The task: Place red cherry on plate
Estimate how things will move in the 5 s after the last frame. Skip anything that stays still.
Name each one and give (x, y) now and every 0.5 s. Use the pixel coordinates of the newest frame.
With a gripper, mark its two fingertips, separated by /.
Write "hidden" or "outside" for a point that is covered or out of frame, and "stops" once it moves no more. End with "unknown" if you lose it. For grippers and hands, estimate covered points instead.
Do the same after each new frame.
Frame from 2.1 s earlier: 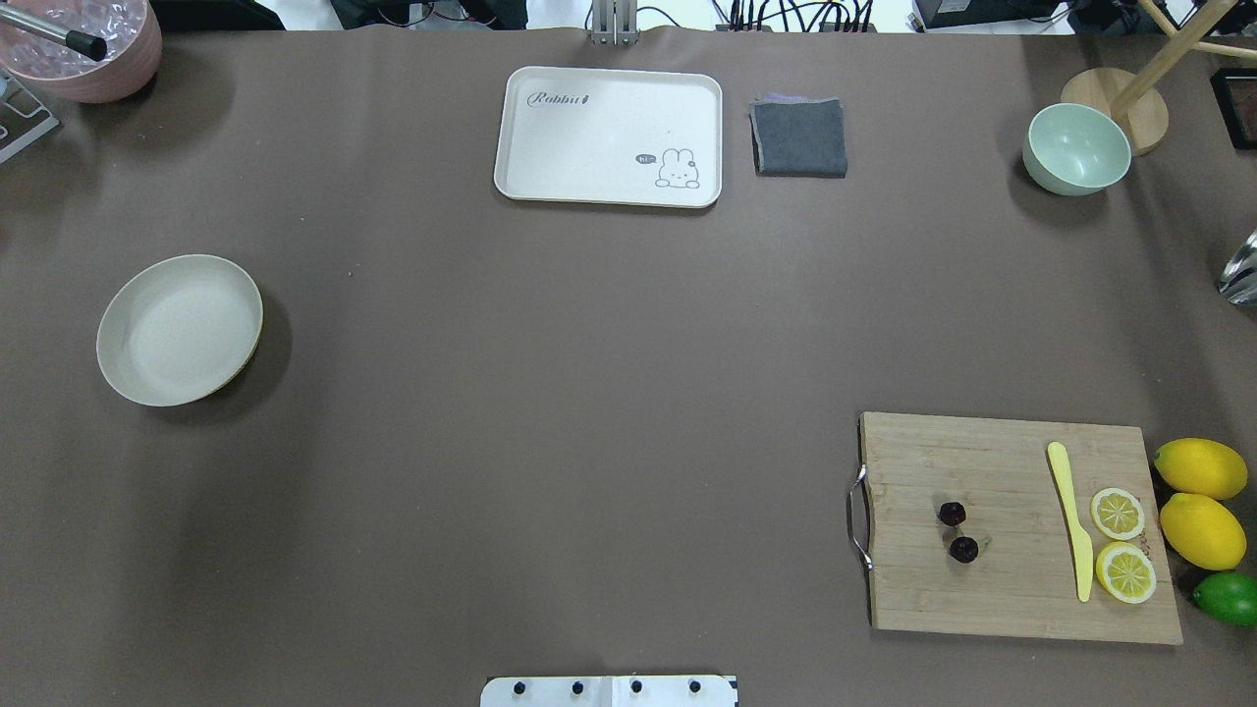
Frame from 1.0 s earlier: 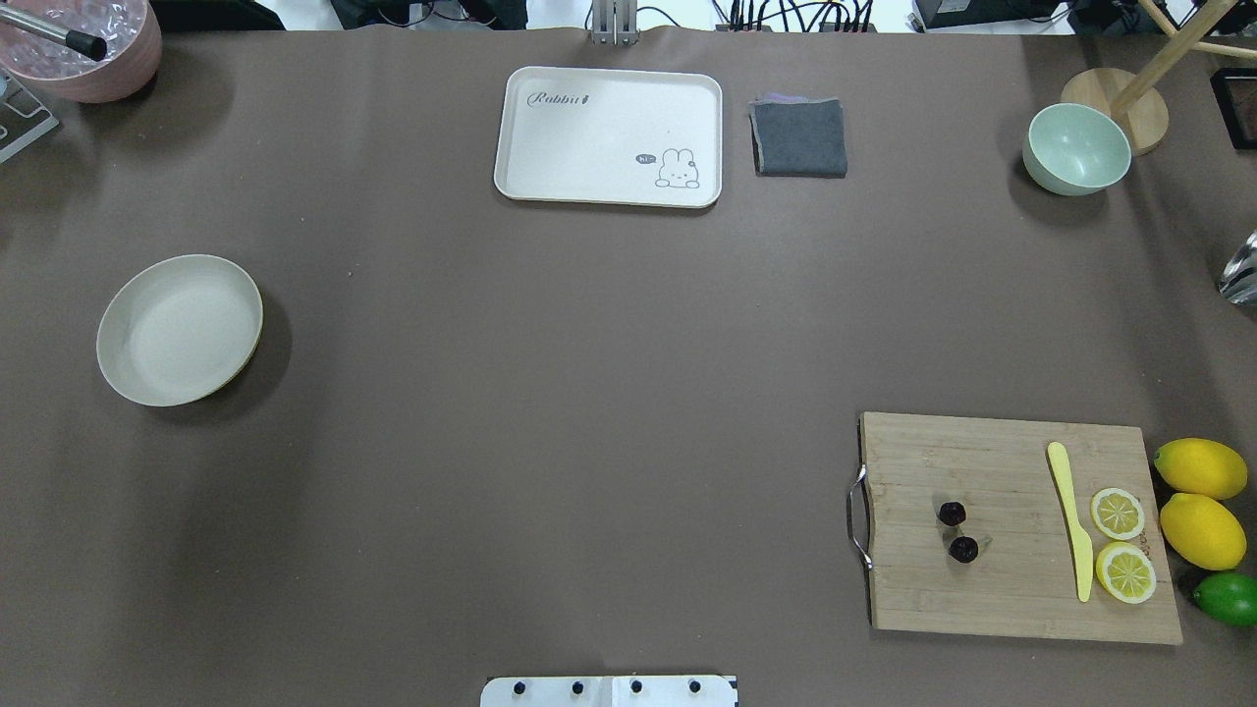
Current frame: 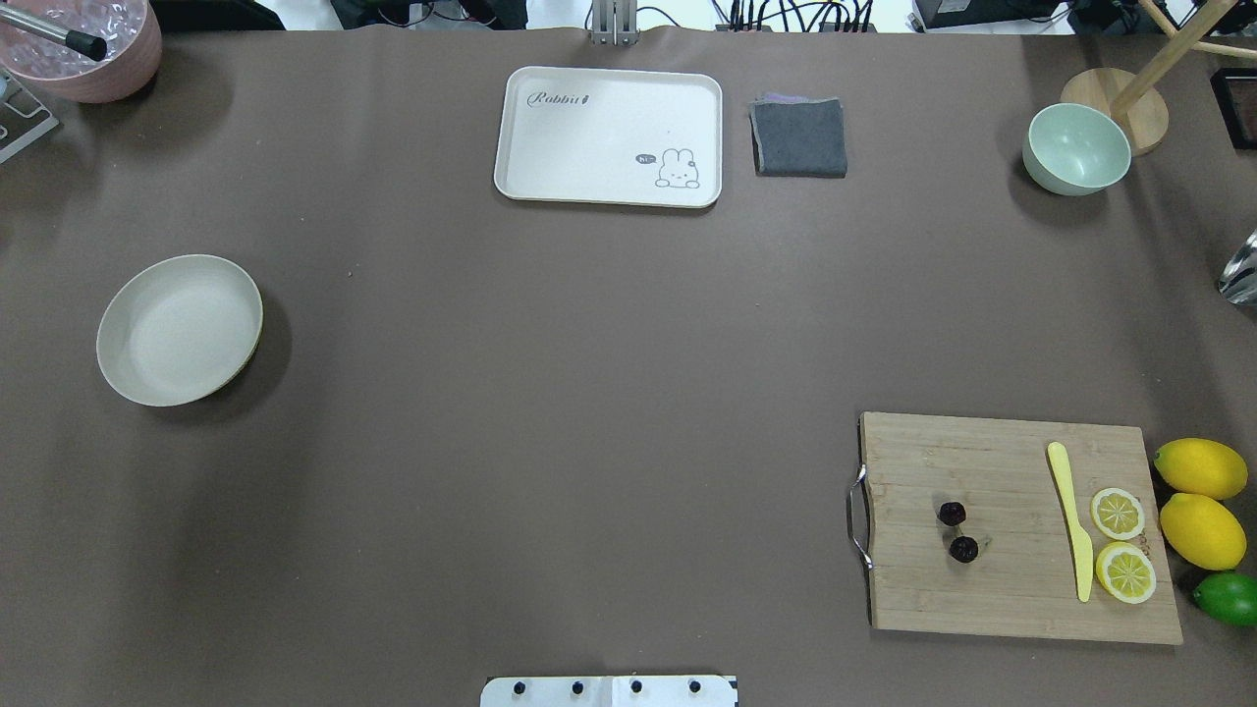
round cream plate: (179, 330) (179, 330) (179, 330) (179, 330) (179, 330) (179, 330) (180, 331) (184, 333) (188, 336) (209, 323) (252, 288)
robot's left gripper: outside outside outside outside outside (32, 289)/(91, 300) (64, 322)/(116, 335) (91, 319)/(126, 329) (126, 330)/(146, 336) (131, 336)/(139, 338) (120, 323)/(124, 323)

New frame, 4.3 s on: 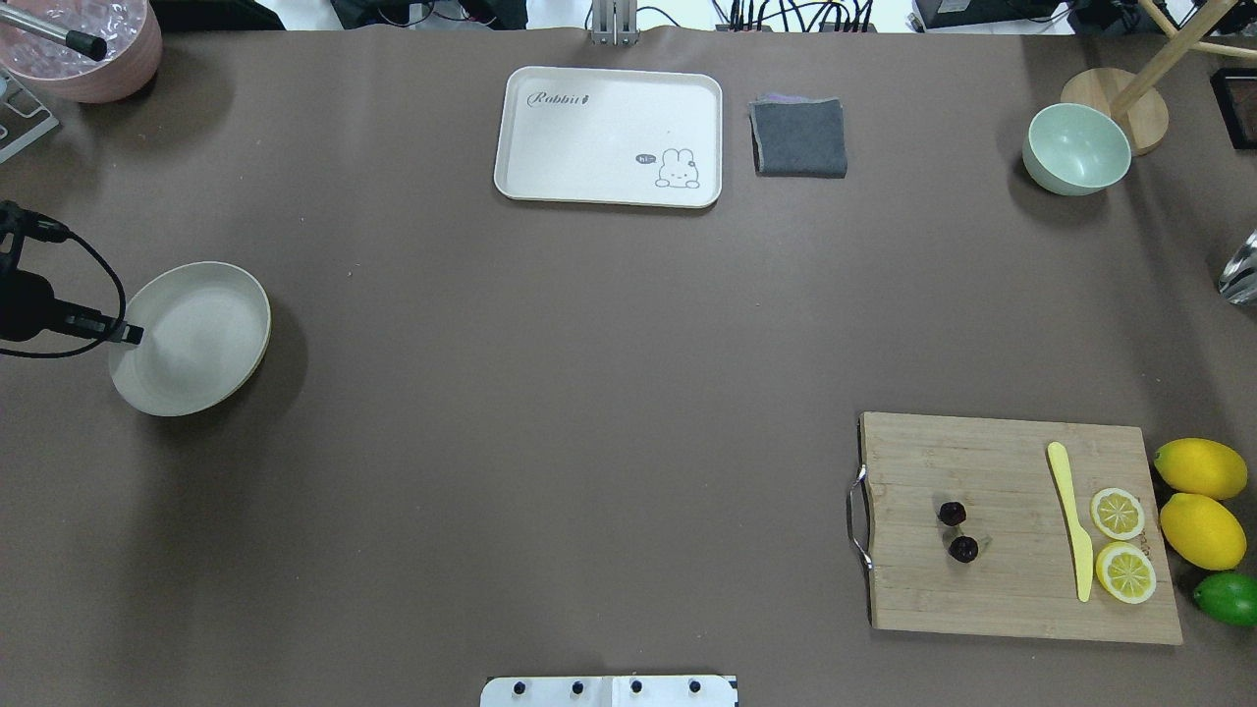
round cream plate: (191, 338) (234, 303) (277, 268) (345, 240) (525, 271) (604, 327) (607, 356) (607, 371) stops
robot's left gripper: (133, 335)/(141, 338) (125, 330)/(129, 331) (137, 295)/(140, 295) (280, 239)/(283, 238) (462, 285)/(466, 284) (530, 342)/(534, 340) (534, 373)/(538, 372) (534, 384)/(540, 382) (498, 361)/(548, 346) (455, 321)/(519, 321) (442, 303)/(506, 306)
robot's right gripper: outside outside outside outside outside (1179, 259)/outside (1049, 318)/(1131, 323) (968, 353)/(1051, 357) (940, 410)/(1023, 415) (943, 455)/(1024, 458) (927, 481)/(1002, 480)

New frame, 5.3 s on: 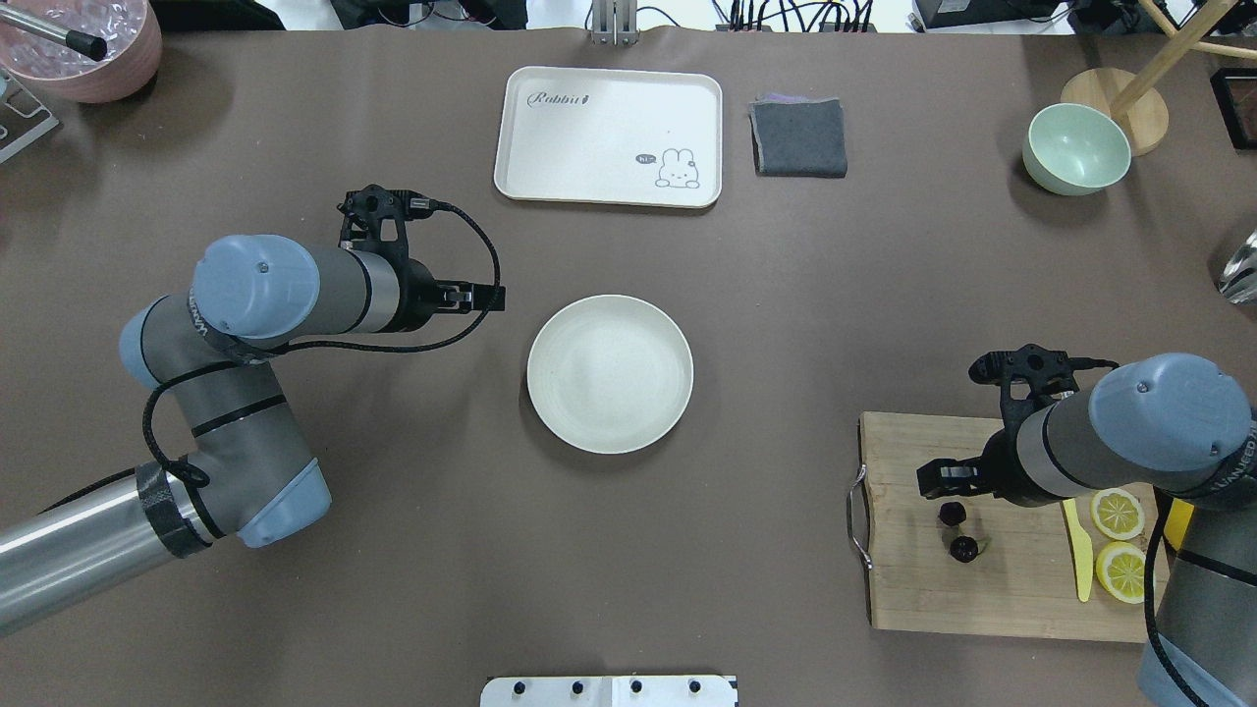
pair of dark red cherries: (958, 532) (958, 532) (951, 528) (928, 512) (826, 448) (706, 378) (659, 373) (612, 368) stops
robot's left gripper: (439, 298)/(503, 300) (430, 287)/(493, 289) (409, 275)/(473, 276) (316, 258)/(379, 265) (169, 227)/(235, 245) outside/(37, 235) outside outside outside outside outside
robot's right gripper: (928, 489)/(993, 488) (926, 509)/(984, 506) (939, 518)/(965, 517) (924, 501)/(941, 500) (819, 433)/(836, 433) (696, 357)/(713, 357) (619, 337)/(635, 337) (593, 354)/(620, 354) (591, 340)/(669, 346) (821, 296)/(905, 296) (1107, 269)/(1194, 259)

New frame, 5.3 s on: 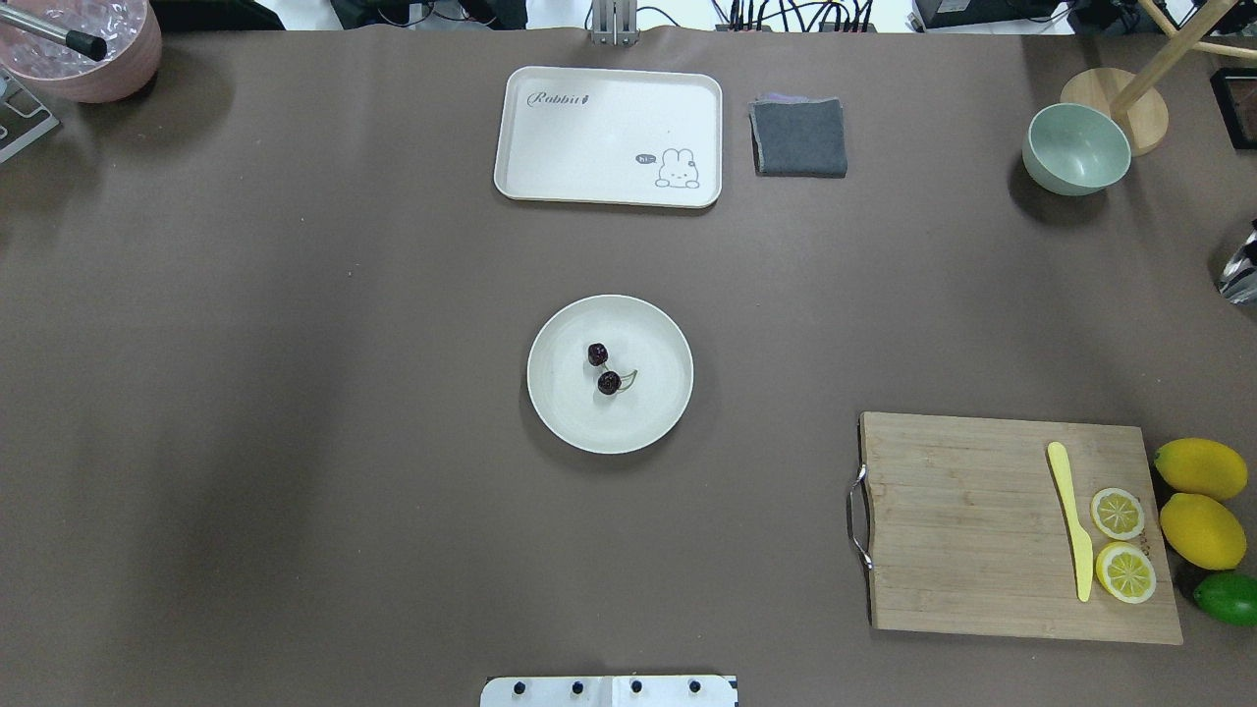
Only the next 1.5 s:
robot's right gripper: (1253, 259)/outside outside outside outside

